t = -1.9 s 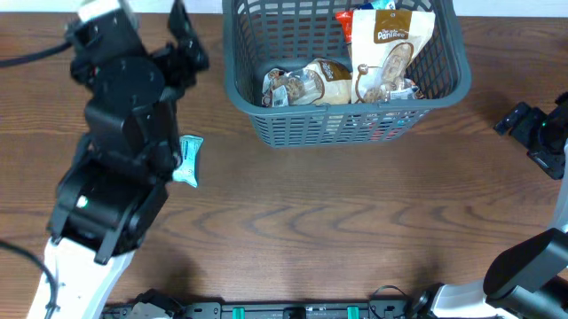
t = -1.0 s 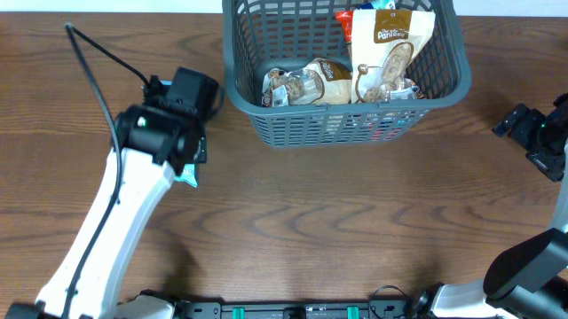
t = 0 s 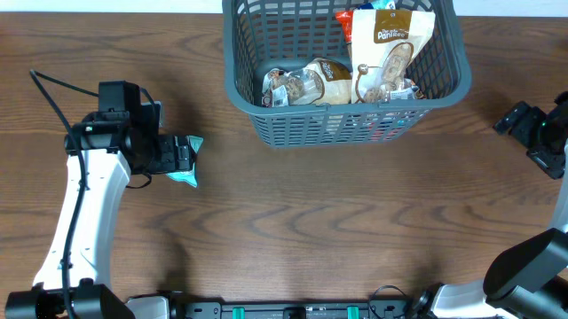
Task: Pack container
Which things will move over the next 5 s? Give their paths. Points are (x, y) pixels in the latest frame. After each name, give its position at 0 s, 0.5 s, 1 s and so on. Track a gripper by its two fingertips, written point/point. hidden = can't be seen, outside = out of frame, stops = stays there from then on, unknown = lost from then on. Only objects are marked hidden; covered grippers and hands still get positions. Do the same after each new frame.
small teal snack packet: (186, 160) (186, 160) (186, 160) (186, 160) (186, 160) (195, 127) (211, 72) (227, 16) (284, 8) (294, 39) (286, 115)
robot's left gripper: (145, 160)/(189, 156) (144, 164)/(188, 158) (160, 163)/(201, 160) (161, 159)/(202, 157) (164, 165)/(204, 163) (179, 169)/(181, 169) (144, 97)/(147, 97) (202, 28)/(206, 27) (290, 30)/(292, 30) (292, 48)/(303, 50) (277, 44)/(313, 50)

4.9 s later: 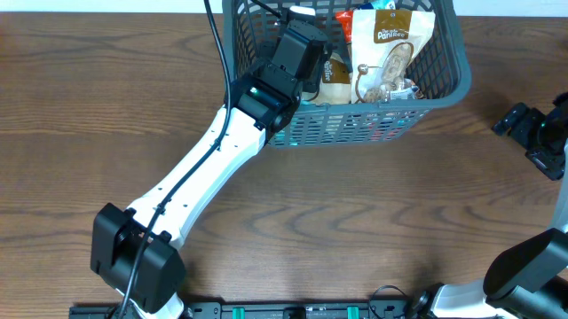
robot's left gripper: (280, 46)/(313, 51) (232, 6)/(278, 8) (58, 53)/(140, 35) (34, 106)/(122, 94) (38, 122)/(124, 114) stops
robot's right gripper: (497, 130)/(535, 162) (497, 130)/(535, 162) (495, 123)/(535, 153) (507, 140)/(559, 171) (463, 183)/(515, 208) (433, 198)/(480, 216) (436, 190)/(479, 215) (468, 134)/(523, 144) (430, 121)/(492, 103) (395, 154)/(448, 133) (391, 166)/(443, 152)

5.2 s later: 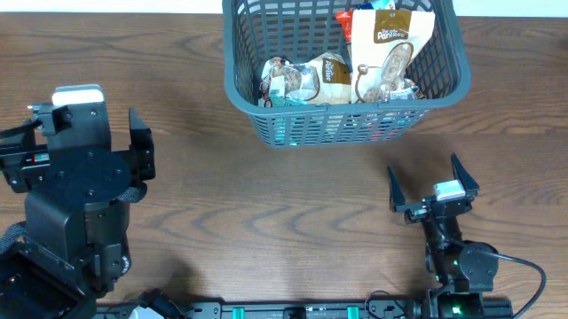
robot's left gripper: (38, 122)/(124, 114) (38, 122)/(124, 114) (38, 122)/(124, 114) (38, 122)/(124, 114) (38, 122)/(124, 114) (38, 122)/(124, 114) (38, 122)/(124, 114) (73, 124)/(153, 125) (90, 147)/(160, 151) (113, 165)/(172, 169) (113, 177)/(168, 176)
robot's right gripper: (391, 169)/(443, 157) (391, 176)/(441, 167) (390, 185)/(437, 176) (392, 183)/(441, 175) stops

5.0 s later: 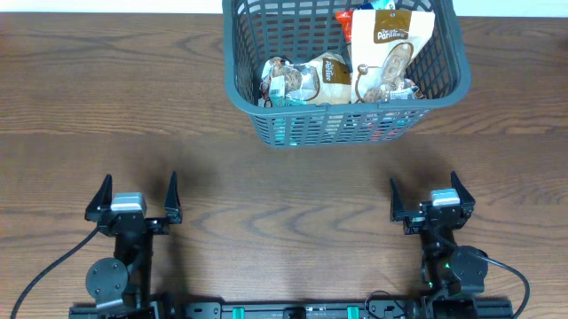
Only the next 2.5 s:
robot's left gripper: (113, 177)/(168, 176) (126, 178)/(178, 179) (136, 179)/(186, 182) (135, 179)/(185, 182) (140, 178)/(190, 183) (142, 178)/(191, 183)

